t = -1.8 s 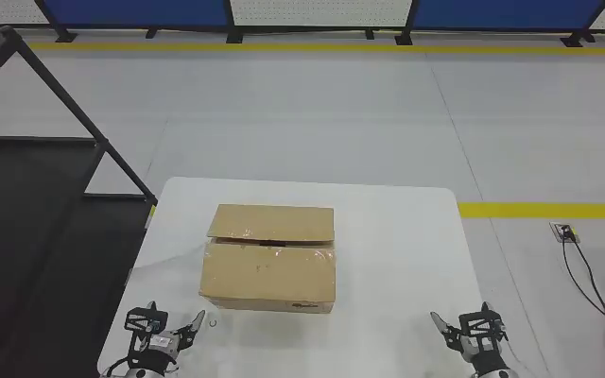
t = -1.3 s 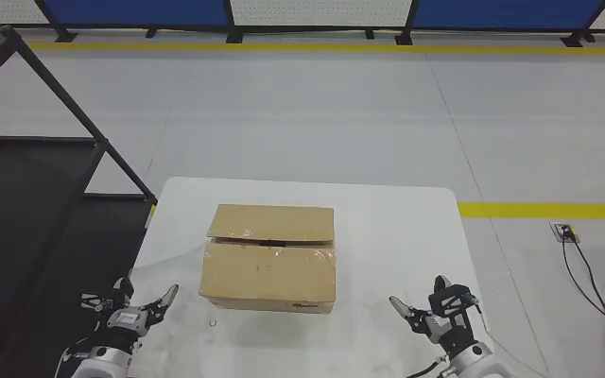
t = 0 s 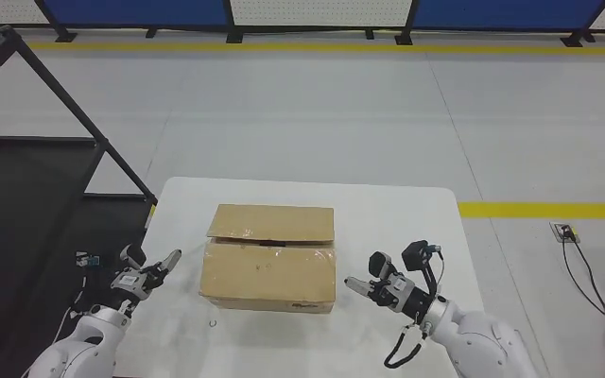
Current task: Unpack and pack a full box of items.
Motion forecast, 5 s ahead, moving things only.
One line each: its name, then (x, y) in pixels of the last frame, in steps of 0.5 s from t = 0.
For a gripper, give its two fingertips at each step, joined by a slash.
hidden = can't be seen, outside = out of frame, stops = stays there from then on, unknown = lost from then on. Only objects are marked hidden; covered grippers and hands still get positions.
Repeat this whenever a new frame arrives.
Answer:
cardboard box: (269, 259) (269, 259) (269, 259) (272, 263) (272, 264) (272, 264) (274, 272) (276, 283) (278, 291) stops
robot's left gripper: (133, 249)/(181, 253) (155, 244)/(191, 246) (159, 249)/(188, 252) (168, 250)/(197, 255) (155, 245)/(181, 248) (161, 259)/(205, 262) (175, 266)/(219, 280) (177, 261)/(214, 274) (195, 296)/(218, 329) (194, 302)/(220, 334) (196, 300)/(223, 331)
robot's right gripper: (345, 284)/(373, 259) (337, 271)/(346, 249) (329, 269)/(335, 253) (339, 317)/(324, 281) (346, 331)/(330, 289) (346, 334)/(329, 291) (350, 342)/(330, 293) (349, 369)/(330, 315) (338, 372)/(328, 329) (348, 310)/(326, 288) (330, 267)/(325, 273)

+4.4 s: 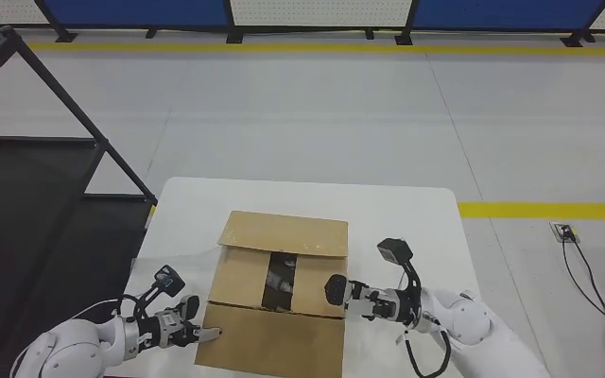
cardboard box: (279, 292) (279, 292) (279, 292) (280, 284) (281, 277) (282, 274) (283, 275) (285, 275) (288, 273) (295, 270) (297, 271)
round metal flange: (292, 256) (292, 256) (292, 256) (292, 256) (292, 256) (292, 256) (293, 256) (293, 255) (296, 254) (302, 252) (303, 251)
white plastic bottle: (271, 280) (271, 280) (271, 280) (271, 280) (271, 280) (271, 280) (272, 279) (273, 278) (277, 277) (284, 275) (285, 275)
robot's left gripper: (195, 302)/(221, 335) (195, 300)/(222, 332) (197, 300)/(225, 332) (200, 299)/(228, 331) (201, 299)/(230, 331) (203, 300)/(235, 330) (209, 302)/(242, 333) (212, 301)/(246, 334) (218, 299)/(252, 331) (229, 296)/(261, 330) (202, 284)/(235, 311)
robot's right gripper: (348, 310)/(326, 287) (336, 276)/(326, 275) (331, 236)/(327, 255) (336, 193)/(331, 213) (336, 187)/(332, 209) (327, 171)/(333, 200) (326, 171)/(337, 204) (330, 173)/(341, 206) (338, 163)/(337, 194) (351, 176)/(333, 202) (303, 199)/(309, 225)

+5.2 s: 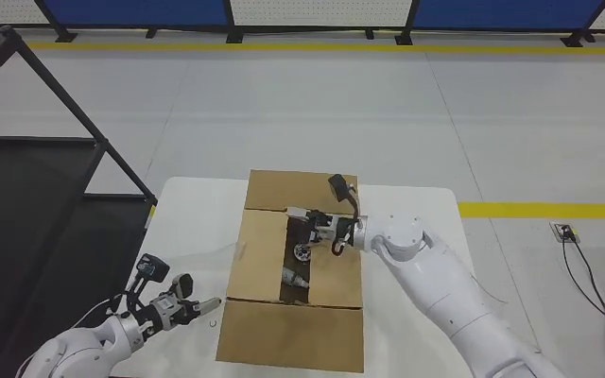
robot's left gripper: (188, 280)/(221, 303) (173, 280)/(205, 300) (172, 282)/(204, 302) (160, 280)/(192, 298) (149, 282)/(183, 299) (155, 279)/(200, 282) (153, 279)/(199, 282) (121, 273)/(169, 278) (136, 270)/(187, 286) (147, 260)/(198, 270) (138, 274)/(187, 278)
robot's right gripper: (286, 210)/(302, 235) (267, 222)/(291, 248) (271, 209)/(281, 238) (254, 194)/(260, 222) (222, 194)/(235, 218) (228, 192)/(238, 215) (225, 194)/(236, 216) (207, 200)/(227, 219) (199, 206)/(221, 224) (202, 206)/(222, 224) (229, 192)/(238, 207)

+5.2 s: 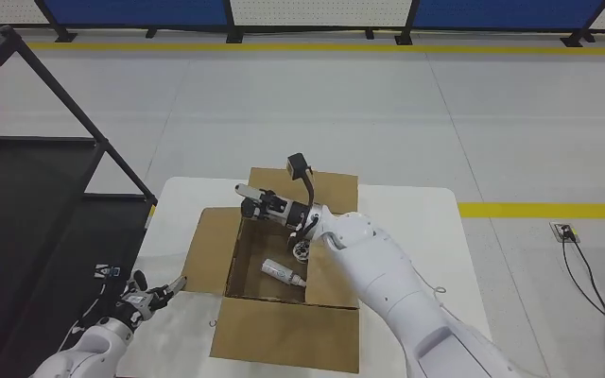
robot's left gripper: (138, 277)/(186, 279) (137, 280)/(185, 282) (125, 271)/(175, 273) (127, 263)/(178, 270) (124, 256)/(177, 268) (179, 247)/(224, 282) (265, 246)/(302, 281) (265, 246)/(302, 280) (279, 255)/(314, 283) (298, 266)/(331, 265) (315, 255)/(346, 256)
robot's right gripper: (238, 188)/(245, 205) (246, 186)/(251, 204) (251, 186)/(254, 204) (260, 189)/(261, 207) (265, 190)/(266, 207) (293, 203)/(288, 207) (370, 220)/(352, 215) (371, 220)/(353, 215) (377, 234)/(360, 223) (412, 251)/(394, 238) (429, 260)/(407, 241)

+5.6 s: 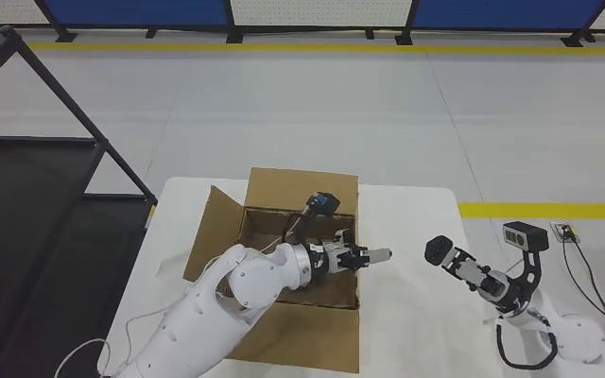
robot's left gripper: (350, 240)/(392, 255) (373, 243)/(418, 257) (375, 246)/(420, 259) (378, 247)/(422, 258) (367, 229)/(412, 240) (293, 227)/(336, 239) (277, 242)/(318, 255) (218, 253)/(253, 244) (207, 266)/(238, 252) (210, 268)/(240, 253) (213, 271)/(243, 257)
robot's right gripper: (460, 270)/(428, 244) (484, 294)/(449, 266) (455, 302)/(431, 277) (426, 307)/(411, 291) (412, 297)/(404, 285) (404, 286)/(401, 277) (403, 282)/(399, 273) (394, 254)/(394, 258) (378, 260)/(391, 265) (373, 271)/(384, 274) (372, 272)/(383, 275)

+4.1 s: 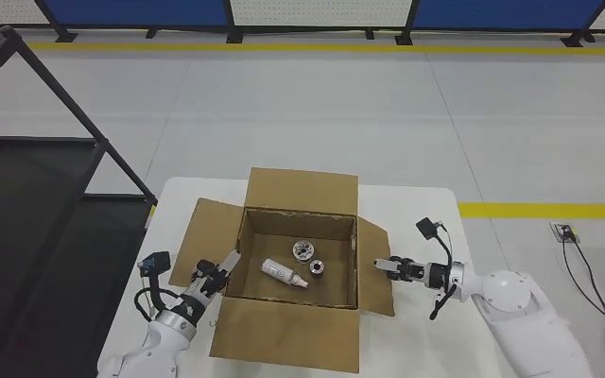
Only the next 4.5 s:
round metal flange: (302, 251) (302, 251) (302, 251) (302, 251) (302, 251) (302, 251) (302, 251) (302, 251) (297, 246) (294, 238)
robot's left gripper: (208, 267)/(238, 253) (210, 269)/(240, 254) (214, 272)/(244, 257) (208, 269)/(237, 255) (208, 267)/(237, 255) (201, 264)/(224, 248) (187, 271)/(201, 254) (183, 272)/(198, 256) (184, 270)/(199, 254) (195, 266)/(214, 251)
robot's right gripper: (375, 264)/(389, 268) (373, 271)/(384, 274) (371, 272)/(382, 275) (359, 264)/(370, 257) (333, 260)/(352, 246) (296, 273)/(333, 247) (284, 261)/(327, 240) (284, 260)/(325, 241) (290, 253)/(306, 245) (278, 244)/(294, 234)

